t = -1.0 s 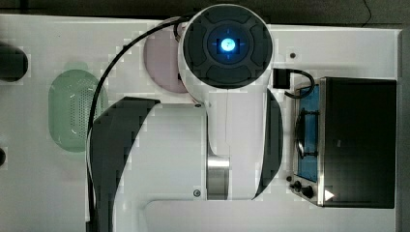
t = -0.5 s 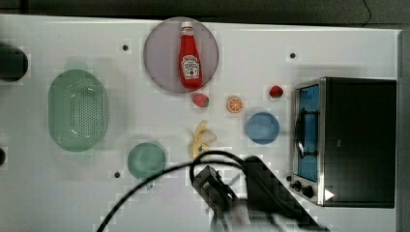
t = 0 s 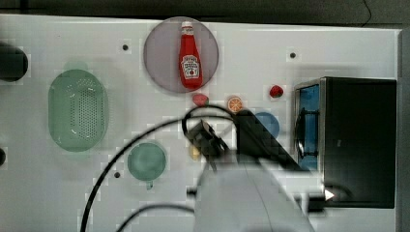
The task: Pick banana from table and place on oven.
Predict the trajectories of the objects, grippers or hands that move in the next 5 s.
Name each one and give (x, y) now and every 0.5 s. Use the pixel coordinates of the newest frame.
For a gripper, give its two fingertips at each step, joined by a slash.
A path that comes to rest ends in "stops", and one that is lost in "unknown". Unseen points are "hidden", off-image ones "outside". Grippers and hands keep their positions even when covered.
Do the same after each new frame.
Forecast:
peeled toy banana: (202, 140) hidden hidden hidden hidden hidden hidden (233, 120) (271, 129) (349, 136) (370, 151)
gripper: (243, 176)/(210, 138) (218, 151)/(195, 128) (216, 153)/(195, 133) (213, 149)/(194, 131) (202, 156)/(188, 145) (204, 146)/(195, 138) (206, 140)/(198, 132) (223, 157)/(211, 144) (264, 163)/(252, 150) (353, 163)/(342, 151) (381, 178)/(368, 170)

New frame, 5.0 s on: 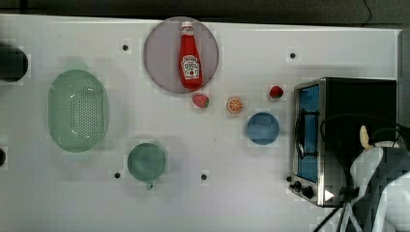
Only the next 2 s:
peeled toy banana: (371, 152) (352, 128) (352, 128) (352, 128) hidden
gripper: (382, 177)/(369, 168) (395, 157)/(363, 142) (404, 158)/(366, 142) (378, 166)/(338, 136) (256, 155)/(215, 119)

